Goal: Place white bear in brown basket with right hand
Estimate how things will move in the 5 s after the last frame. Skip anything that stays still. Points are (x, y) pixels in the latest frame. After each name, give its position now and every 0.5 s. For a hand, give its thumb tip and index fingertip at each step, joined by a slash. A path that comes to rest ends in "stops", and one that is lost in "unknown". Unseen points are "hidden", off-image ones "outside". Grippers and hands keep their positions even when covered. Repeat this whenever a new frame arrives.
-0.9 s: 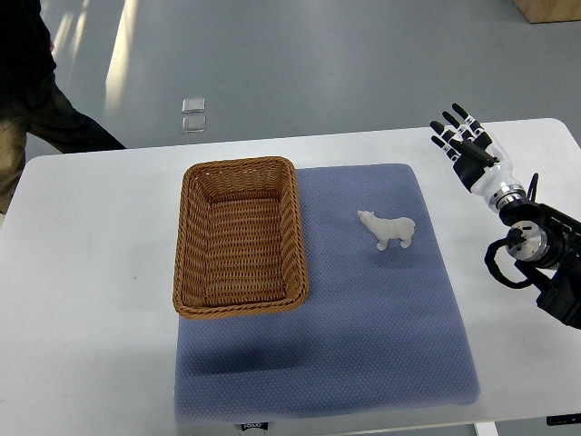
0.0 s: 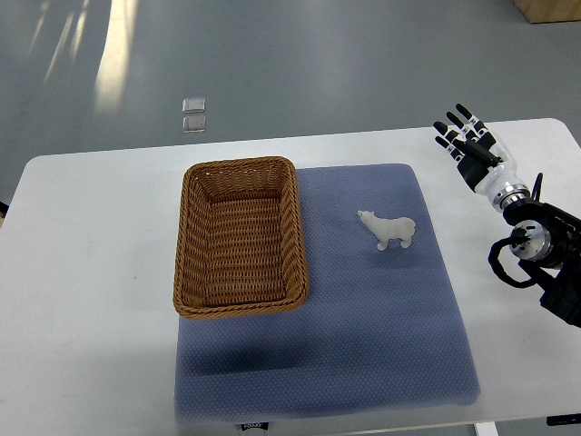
right robot hand: (456, 143)/(458, 105) (456, 142)/(460, 105) (457, 142)/(461, 104) (456, 142)/(459, 102) (455, 142)/(455, 100) (454, 142)/(452, 98) (417, 193)/(403, 139) (405, 226)/(380, 169) (403, 239)/(373, 191) (397, 247)/(367, 210) (394, 234)/(375, 207)

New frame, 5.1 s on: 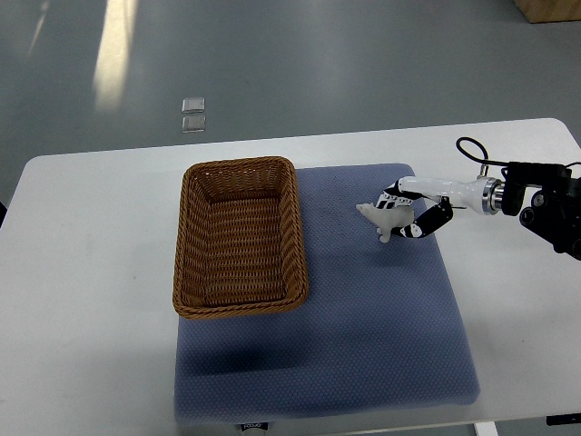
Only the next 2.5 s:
white toy bear: (387, 219) (317, 182) (260, 193) (241, 219) (241, 233) (241, 242)
right robot hand: (393, 232)/(377, 206) (326, 194)/(307, 169) (272, 203)/(249, 182) (270, 194)/(250, 163) (296, 150)/(286, 101) (311, 124)/(307, 64)

